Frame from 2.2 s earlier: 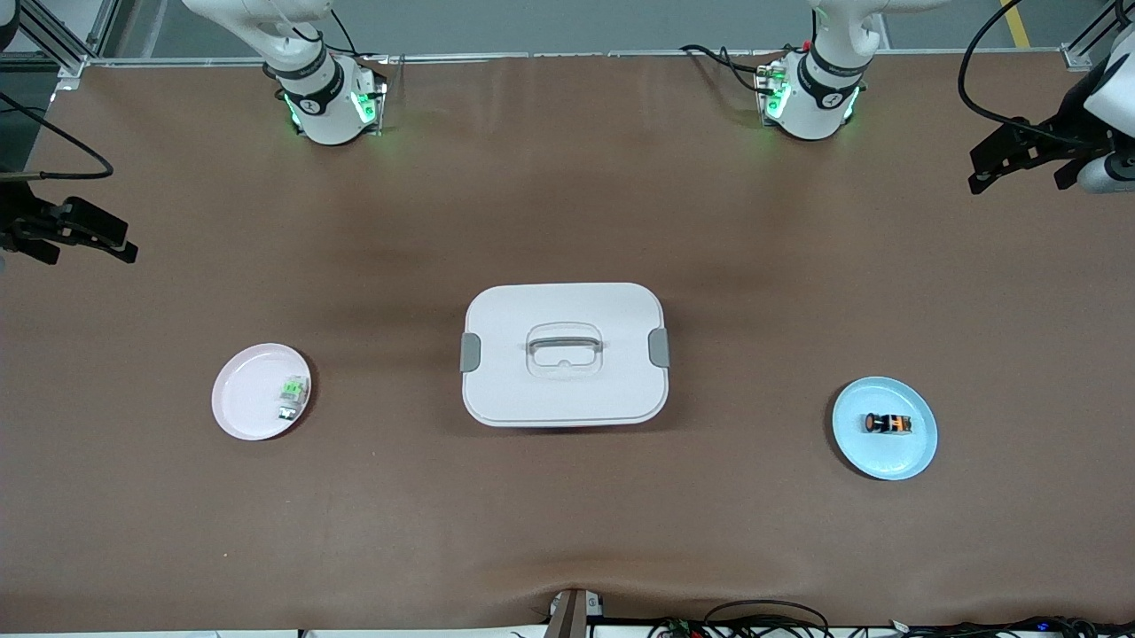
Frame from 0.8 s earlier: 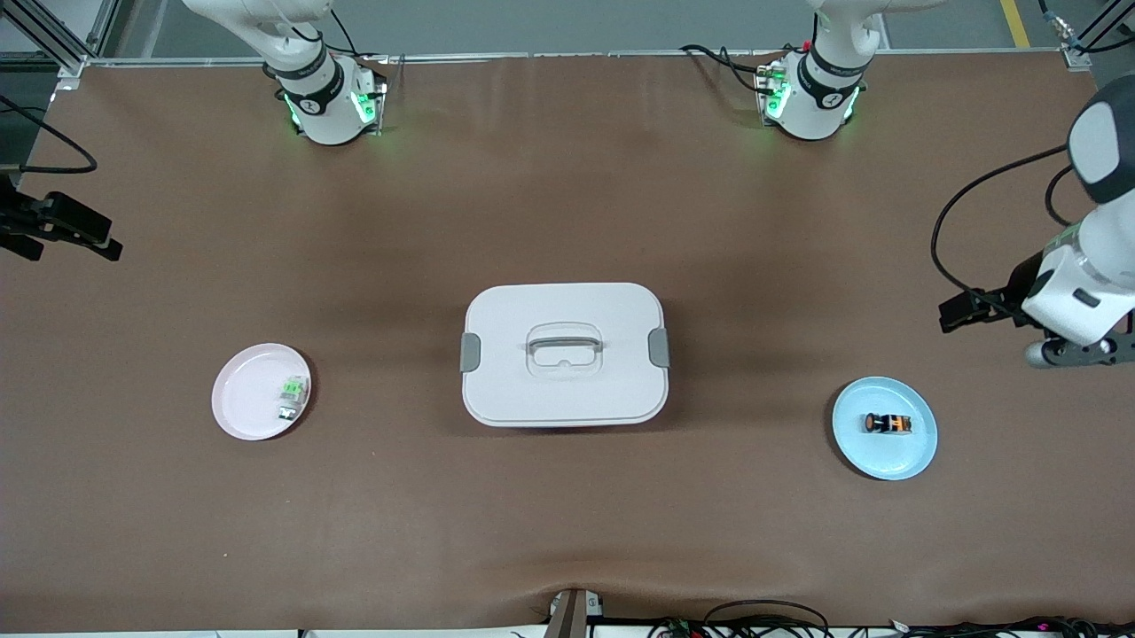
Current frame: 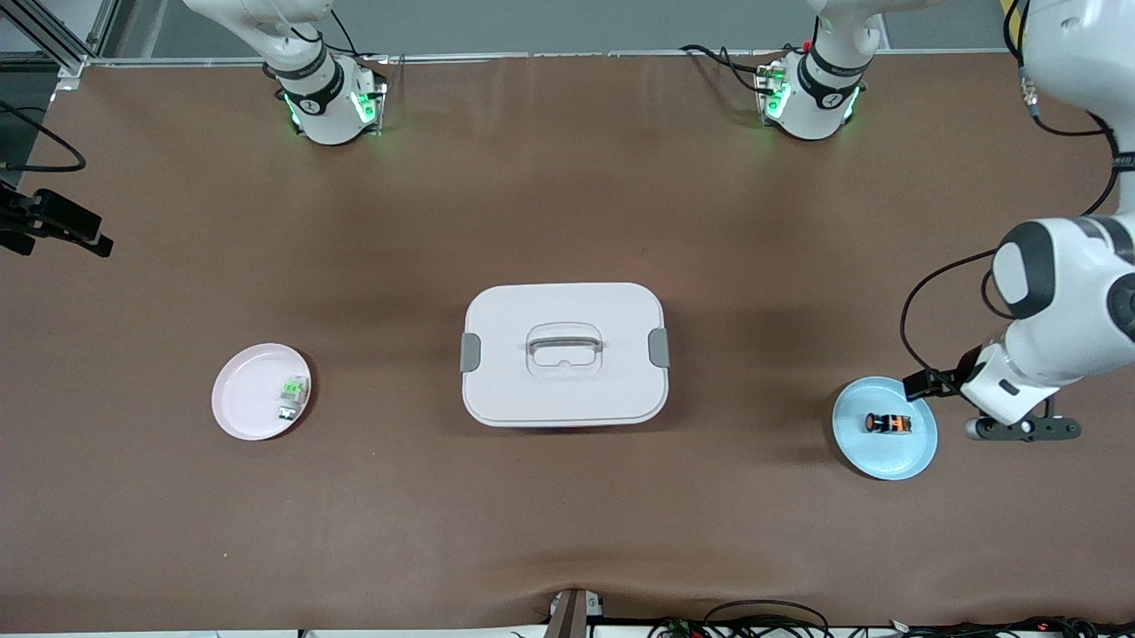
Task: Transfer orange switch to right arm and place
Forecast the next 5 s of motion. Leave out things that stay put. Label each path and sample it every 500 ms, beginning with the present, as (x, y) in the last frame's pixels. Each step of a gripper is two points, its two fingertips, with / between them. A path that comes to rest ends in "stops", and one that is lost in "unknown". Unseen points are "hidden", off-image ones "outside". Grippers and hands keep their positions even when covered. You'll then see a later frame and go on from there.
orange and black switch: (888, 424) (888, 424) (888, 424) (888, 424) (888, 424) (888, 424) (888, 424) (888, 423) (878, 418) (837, 404) (796, 390)
robot's left gripper: (910, 398)/(966, 397) (882, 420)/(935, 421) (874, 421)/(926, 425) (870, 426)/(921, 429) (865, 427)/(915, 430) (865, 427)/(913, 430) (874, 428)/(911, 431) (876, 432)/(914, 435) (872, 429)/(912, 432) (864, 411)/(903, 407) (810, 404)/(843, 389)
robot's right gripper: (34, 248)/(106, 249) (35, 248)/(107, 249) (36, 247)/(108, 248) (36, 246)/(108, 247) (37, 244)/(109, 245) (37, 244)/(109, 245) (38, 244)/(110, 245) (34, 244)/(106, 245) (23, 245)/(95, 248) (3, 245)/(76, 249) (11, 234)/(85, 237)

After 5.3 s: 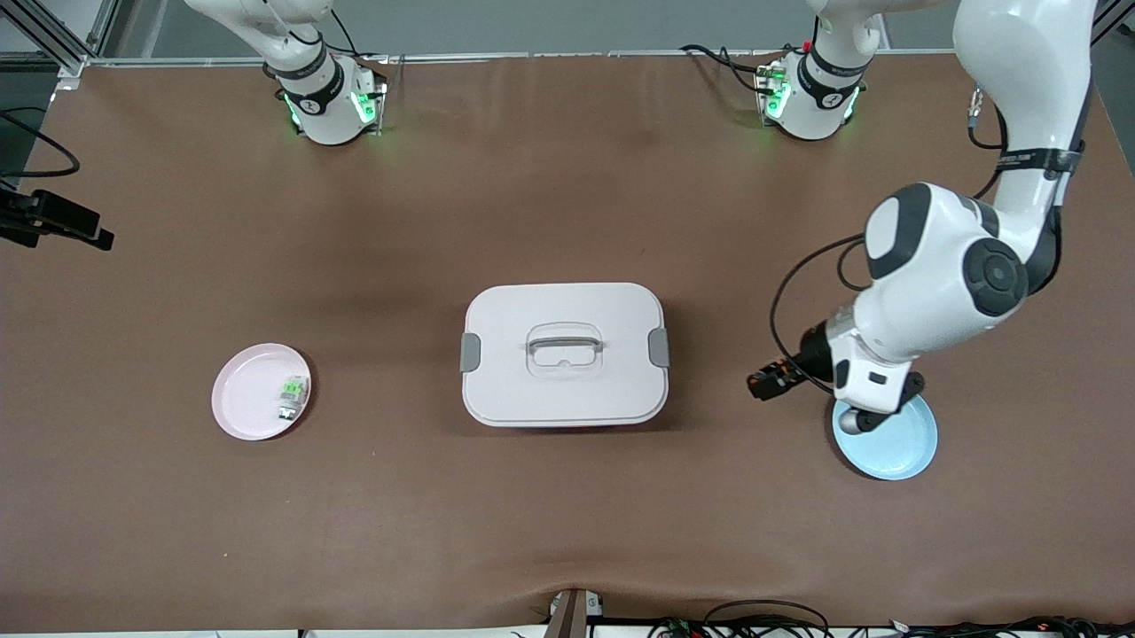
orange and black switch: (768, 381) (690, 333) (624, 284) (584, 251) (555, 228) (526, 206) (516, 203) (520, 210) (525, 218) stops
robot's left gripper: (754, 391)/(783, 370) (668, 346)/(694, 318) (609, 301)/(633, 269) (556, 254)/(579, 218) (520, 222)/(542, 184) (504, 220)/(527, 182) (504, 224)/(526, 186) (508, 234)/(529, 195) (514, 244)/(533, 205) stops
robot's right gripper: (40, 240)/(109, 242) (58, 240)/(122, 239) (89, 241)/(141, 234) (125, 236)/(164, 227) (186, 196)/(212, 185) (265, 163)/(291, 153) (373, 141)/(406, 134) (436, 143)/(467, 135) (476, 178)/(506, 176) (489, 192)/(519, 191) (500, 201)/(535, 199)

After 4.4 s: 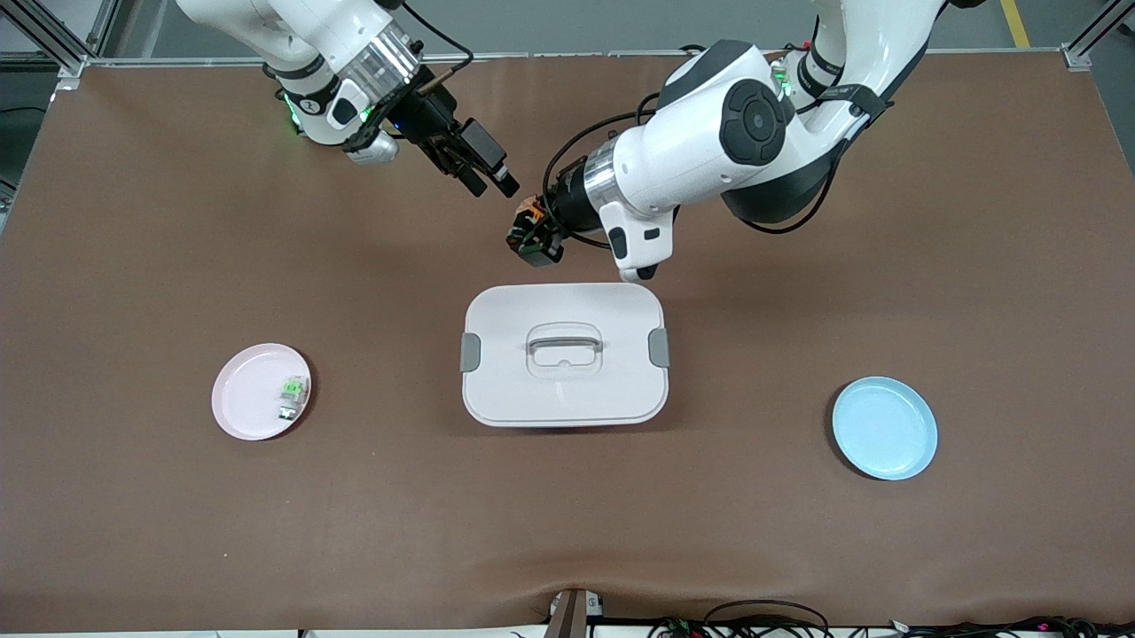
orange and black switch: (527, 222) (527, 225) (528, 230) (529, 233) (530, 235) (530, 236) (530, 236) (532, 236) (533, 240) (519, 246) (493, 256)
robot's left gripper: (516, 248)/(535, 208) (516, 249)/(535, 209) (518, 253)/(537, 213) (518, 255)/(537, 215) (520, 256)/(538, 217) (519, 256)/(538, 217) (521, 257)/(540, 218) (521, 260)/(543, 216) (526, 270)/(551, 217) (562, 279)/(589, 228) (616, 289)/(649, 242)
robot's right gripper: (484, 191)/(514, 192) (498, 198)/(530, 197) (502, 211)/(543, 205) (504, 222)/(546, 218) (511, 223)/(551, 221) (523, 225)/(551, 225) (531, 228)/(549, 228) (534, 227)/(552, 228) (538, 230)/(555, 230) (535, 232)/(555, 230) (484, 252)/(509, 241)

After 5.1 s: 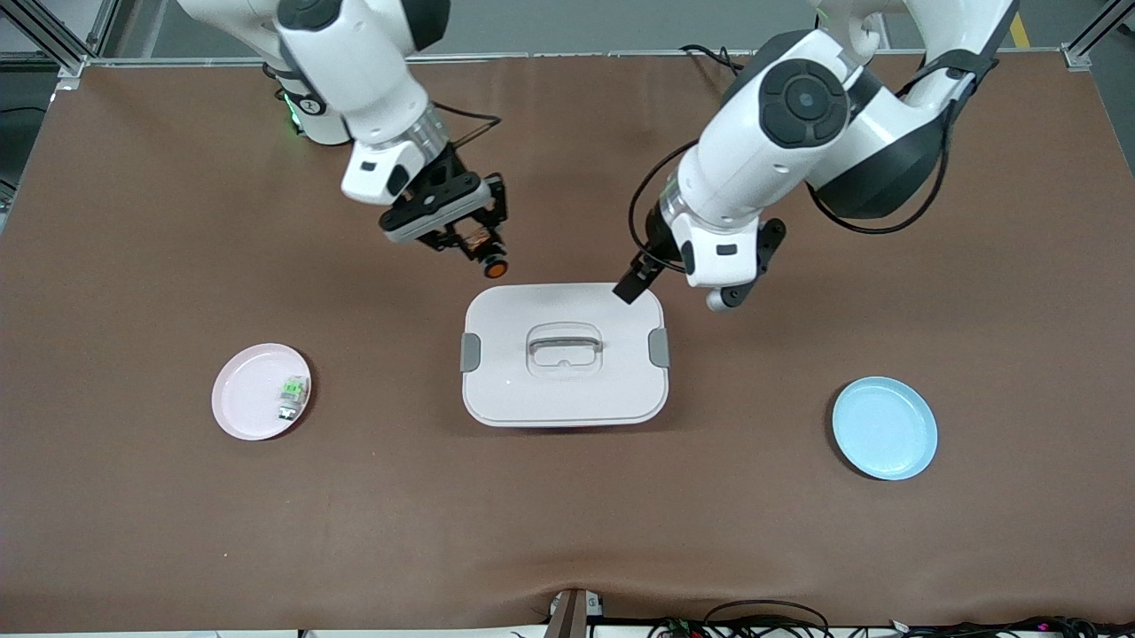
orange and black switch: (490, 257) (371, 286) (243, 324) (203, 356) (222, 380) (237, 391) (244, 394) (251, 398) stops
robot's left gripper: (623, 291)/(658, 245) (684, 298)/(731, 259) (766, 316)/(820, 285) (843, 338)/(900, 308) (887, 328)/(949, 303) (931, 312)/(1001, 291) (956, 274)/(1034, 262) (966, 245)/(1047, 237) stops
robot's right gripper: (470, 256)/(495, 243) (354, 292)/(375, 272) (221, 339)/(237, 315) (191, 370)/(204, 347) (209, 397)/(220, 375) (226, 405)/(235, 384) (233, 410)/(242, 389) (225, 419)/(246, 379) (218, 410)/(244, 366) (197, 390)/(239, 353) (152, 354)/(209, 351)

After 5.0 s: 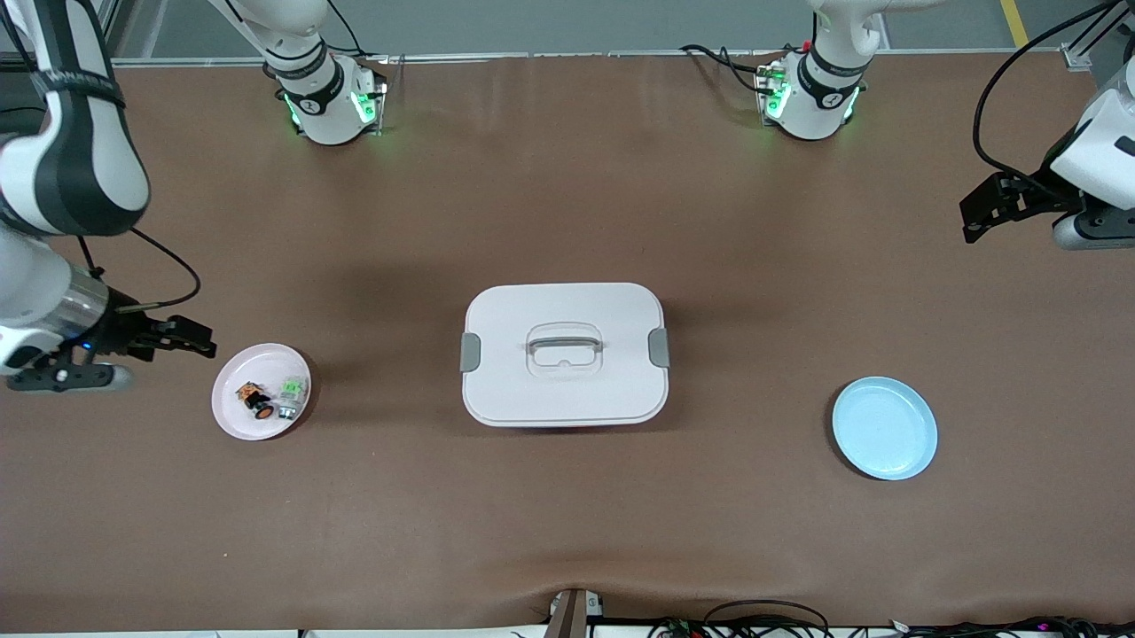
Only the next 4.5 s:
robot's left gripper: (969, 237)/(1052, 234) (970, 237)/(1051, 231) (961, 232)/(1040, 228) (958, 227)/(1036, 222) stops
robot's right gripper: (153, 354)/(210, 352) (91, 325)/(150, 336) (23, 299)/(86, 313) (40, 273)/(103, 286) (42, 263)/(105, 277) (51, 262)/(118, 277) (54, 257)/(126, 270) (21, 240)/(82, 253) (24, 237)/(90, 244) (33, 231)/(101, 237)

